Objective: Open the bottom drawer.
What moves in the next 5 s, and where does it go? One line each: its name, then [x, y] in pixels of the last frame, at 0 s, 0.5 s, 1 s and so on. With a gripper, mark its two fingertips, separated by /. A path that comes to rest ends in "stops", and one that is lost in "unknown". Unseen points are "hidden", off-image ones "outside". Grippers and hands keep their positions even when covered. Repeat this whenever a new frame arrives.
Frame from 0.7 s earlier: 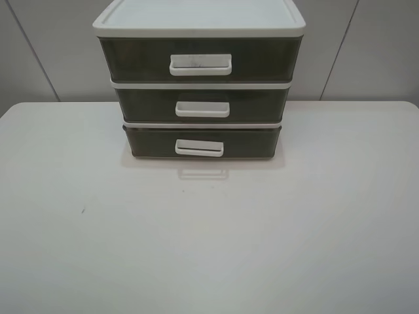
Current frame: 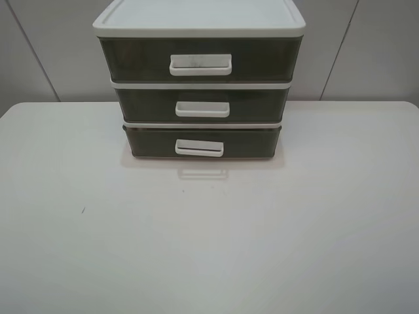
black robot gripper: outside outside [301, 154]/[298, 146] [251, 171]/[253, 143] [205, 189]/[210, 142] [200, 191]/[204, 141] [203, 187]/[206, 138] [204, 189]/[207, 139] [201, 188]/[204, 140] [200, 179]/[203, 146] [200, 169]/[202, 153]

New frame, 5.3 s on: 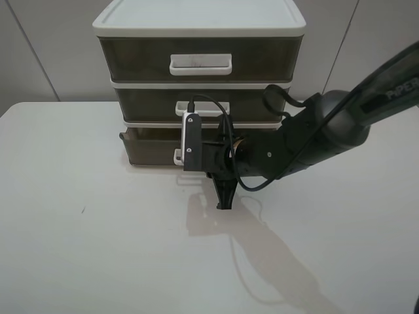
translucent brown drawer with white handle: [201, 139] [200, 151] [199, 158] [199, 166] [197, 169] stops
black robot gripper: [200, 163]/[201, 157] [199, 181]/[200, 175] [196, 194]/[197, 188] [195, 206]/[196, 199] [194, 213]/[195, 206] [192, 225]/[194, 192] [201, 216]/[203, 172] [218, 183]/[215, 177] outside outside outside

